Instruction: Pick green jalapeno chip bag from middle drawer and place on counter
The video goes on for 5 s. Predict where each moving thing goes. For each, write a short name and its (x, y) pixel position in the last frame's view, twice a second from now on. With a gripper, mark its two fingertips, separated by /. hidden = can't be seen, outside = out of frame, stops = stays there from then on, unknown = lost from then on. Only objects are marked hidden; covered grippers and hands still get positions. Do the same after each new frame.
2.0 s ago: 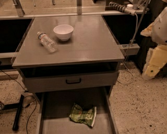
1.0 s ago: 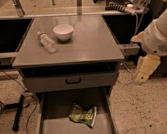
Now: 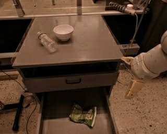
robot gripper: (121, 58)/(127, 98) (121, 59)/(126, 99) (115, 68)/(120, 106) (106, 80)/(111, 115) (103, 87)/(107, 120) (101, 91)/(105, 123) (98, 95)/(101, 125) (97, 98)/(99, 126) (97, 101)/(97, 127) (95, 102)/(95, 127) (90, 102)/(89, 128)

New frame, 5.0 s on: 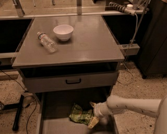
green jalapeno chip bag: (83, 115) (83, 115) (83, 115) (83, 115) (83, 115) (82, 115) (82, 115) (86, 115) (91, 111) (97, 104) (103, 93)
robot gripper: (90, 102)/(89, 128) (86, 102)/(85, 128) (84, 103)/(82, 127) (83, 106)/(81, 123) (82, 109)/(81, 119) (82, 111)/(81, 116) (82, 111)/(81, 116) (85, 111)/(84, 116) (91, 107)/(90, 112) (97, 100)/(97, 105) (103, 89)/(103, 95)

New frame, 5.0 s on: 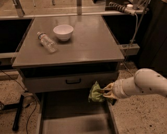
green jalapeno chip bag: (103, 93) (103, 93) (103, 85) (102, 75) (104, 65) (106, 55) (101, 47) (98, 40) (95, 39) (92, 41) (90, 42)
robot gripper: (103, 89)/(103, 95) (103, 88)/(103, 94) (102, 80)/(102, 87) (101, 69)/(101, 76) (102, 58)/(103, 66) (103, 48)/(105, 56) (99, 40)/(100, 48) (97, 33)/(97, 41) (95, 32)/(94, 40) (92, 35)/(91, 41) (93, 33)/(90, 45)

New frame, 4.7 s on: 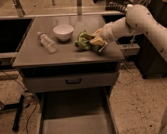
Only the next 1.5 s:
robot gripper: (92, 35)/(89, 42) (93, 32)/(90, 46) (95, 28)/(91, 51) (96, 26)/(92, 54)

